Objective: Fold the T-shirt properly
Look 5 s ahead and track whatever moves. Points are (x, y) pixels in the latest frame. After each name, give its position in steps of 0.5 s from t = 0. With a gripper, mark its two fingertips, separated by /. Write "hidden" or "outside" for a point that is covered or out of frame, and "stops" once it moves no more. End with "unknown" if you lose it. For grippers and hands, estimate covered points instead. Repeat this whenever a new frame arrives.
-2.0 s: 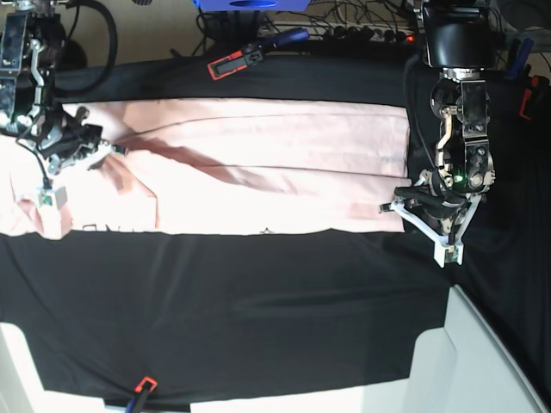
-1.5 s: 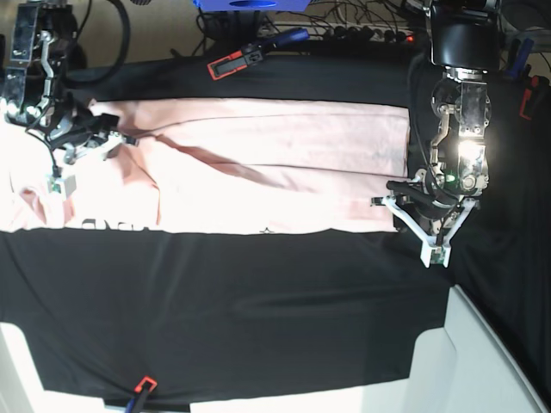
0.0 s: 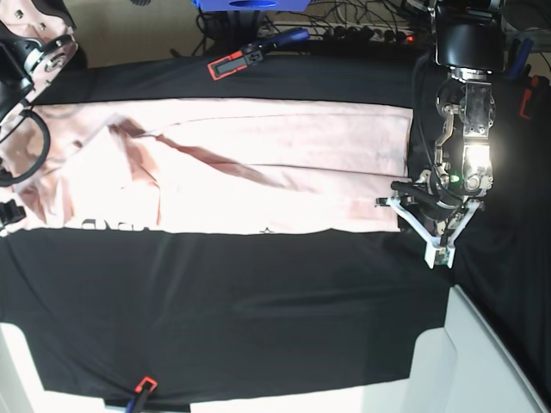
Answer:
pale pink T-shirt: (195, 166) (195, 166) (195, 166) (194, 166) (191, 166) (184, 165) (173, 165) stops
left gripper: (10, 212)/(2, 215) (9, 207)/(0, 212) (26, 206)/(12, 210) (26, 198)/(19, 203) outside outside outside outside outside outside outside
right gripper: (400, 220)/(406, 227) (401, 220)/(407, 227) (402, 219)/(408, 226) (402, 219)/(408, 226) (401, 218)/(407, 225) (401, 214)/(409, 222) (403, 215)/(412, 224) (402, 215)/(411, 224) (368, 217)/(375, 227) (336, 183)/(341, 192) (351, 161)/(356, 171)

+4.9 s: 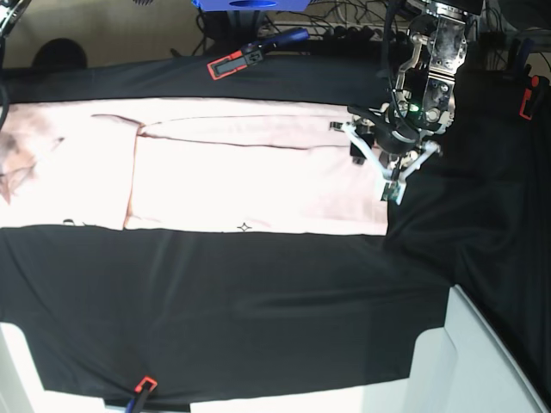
left gripper: outside outside outside (10, 176)/(2, 181) (9, 162)/(0, 167) (11, 155)/(2, 161) (13, 149)/(3, 154) (15, 142)/(5, 148) (19, 138)/(9, 144) stops
right gripper: (354, 153)/(359, 162) (338, 194)/(343, 206) (352, 176)/(358, 185) (356, 175)/(362, 182) (405, 175)/(408, 190) (401, 170)/(406, 186) (398, 165)/(404, 181) (394, 161)/(402, 176) (366, 167)/(381, 180) (355, 166)/(371, 180) (345, 161)/(362, 175)

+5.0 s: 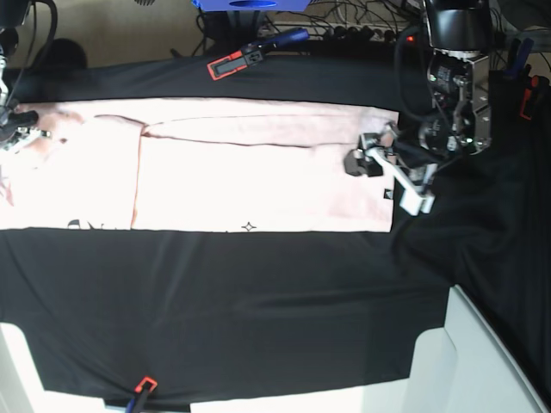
pale pink T-shirt: (178, 165) (178, 165) (206, 165) (236, 167) (195, 165) (179, 165) stops
left gripper: (19, 137)/(9, 143) (19, 137)/(9, 143) (19, 137)/(9, 143) (19, 137)/(9, 143) (19, 139)/(9, 145) (18, 137)/(9, 143) (18, 141)/(9, 147) (22, 149)/(11, 155) (34, 163)/(19, 170) (105, 169)/(79, 169) (206, 185)/(191, 179)
right gripper: (345, 161)/(362, 175) (352, 163)/(357, 170) (410, 171)/(415, 178) (446, 194)/(452, 203) (299, 197)/(305, 207) (239, 176)/(245, 185) (213, 183)/(222, 196) (214, 191)/(224, 206) (291, 195)/(300, 210) (432, 179)/(441, 191) (461, 163)/(474, 170)

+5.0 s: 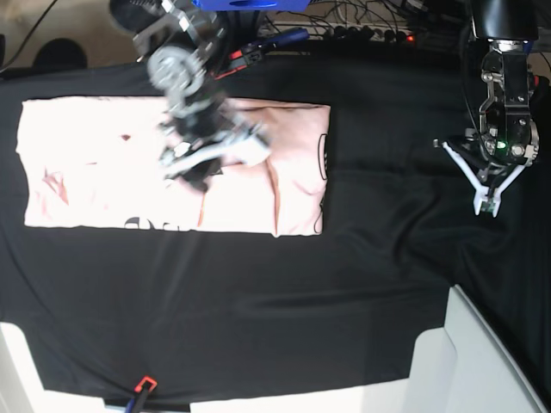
left gripper: (206, 185)/(191, 179) (228, 182)/(205, 177) (245, 174)/(212, 168) (250, 185)/(216, 175) (246, 180)/(221, 171) (236, 178)/(229, 177) (205, 201)/(198, 199) (185, 220)/(178, 218) (183, 233)/(175, 231) (173, 243)/(159, 239) (142, 260)/(112, 256)
right gripper: (461, 163)/(474, 170) (474, 164)/(492, 168) (472, 161)/(490, 165) (473, 160)/(491, 164) (472, 158)/(491, 163) (472, 156)/(490, 160) (468, 155)/(486, 159) (462, 154)/(480, 158) (461, 152)/(479, 156) (459, 151)/(477, 156) (451, 169)/(469, 174)

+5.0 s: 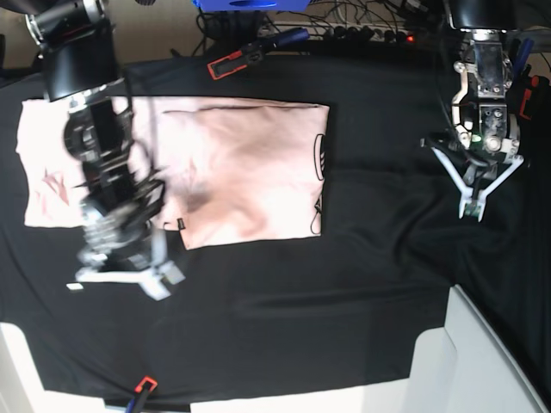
left gripper: (142, 260)/(112, 256) (89, 215)/(60, 212) (86, 200)/(60, 197) (85, 194)/(60, 191) (85, 193)/(60, 190) (86, 193)/(61, 189) (93, 191)/(68, 188) (90, 191)/(65, 188) (73, 189)/(48, 185) stops
right gripper: (451, 169)/(469, 174) (409, 158)/(418, 170) (369, 153)/(376, 167) (350, 155)/(356, 169) (344, 161)/(352, 175) (337, 167)/(347, 180) (320, 161)/(331, 175) (315, 165)/(327, 177) (297, 165)/(313, 177) (283, 164)/(300, 176) (295, 174)/(311, 185)

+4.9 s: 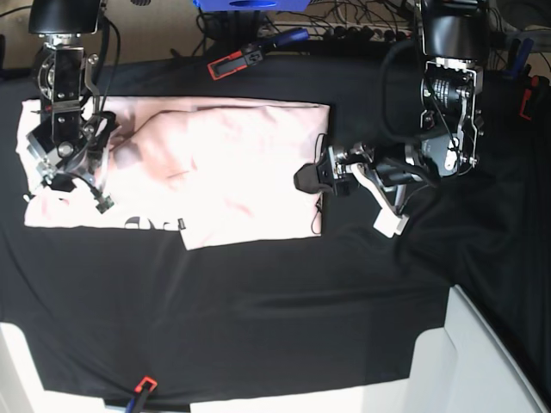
pale pink T-shirt: (175, 168) (175, 168) (175, 168) (175, 168) (193, 167) (230, 163) (249, 163) stops
left gripper: (74, 187)/(49, 182) (74, 185)/(50, 181) (74, 185)/(50, 181) (74, 185)/(50, 181) (62, 183)/(38, 178) (39, 181)/(18, 174) (46, 182)/(27, 176) (69, 187)/(53, 185) (92, 192)/(79, 195) (106, 182)/(93, 185) (106, 172)/(93, 174)
right gripper: (294, 176)/(311, 188) (295, 164)/(312, 176) (270, 166)/(288, 178) (286, 159)/(295, 168) (314, 154)/(320, 163) (357, 151)/(362, 160) (378, 152)/(383, 161) (394, 157)/(400, 168) (410, 162)/(417, 175) (419, 166)/(426, 180) (420, 165)/(426, 180)

